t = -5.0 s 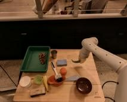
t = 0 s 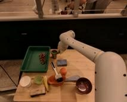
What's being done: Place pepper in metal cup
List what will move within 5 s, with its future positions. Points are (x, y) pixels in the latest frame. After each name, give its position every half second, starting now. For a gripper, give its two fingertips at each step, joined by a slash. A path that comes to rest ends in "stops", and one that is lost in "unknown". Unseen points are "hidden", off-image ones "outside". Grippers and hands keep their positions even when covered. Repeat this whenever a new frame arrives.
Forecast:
green chili pepper: (56, 53) (55, 53) (55, 52) (55, 52) (55, 52) (55, 51) (55, 51) stops
robot's right gripper: (60, 53)/(59, 52) (59, 52)/(59, 52) (59, 52)/(58, 52) (58, 52)/(58, 51) (58, 52)/(58, 51) (58, 51)/(58, 51) (58, 51)/(58, 50) (59, 51)/(58, 50) stops

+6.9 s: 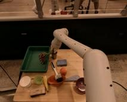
green chili pepper: (49, 53) (49, 54) (49, 54) (49, 54) (50, 52) (52, 52) stops
robot's right gripper: (53, 52)/(52, 52) (52, 53)/(52, 52) (53, 54)/(50, 52) (56, 56)/(48, 49) (57, 56)/(48, 49) stops

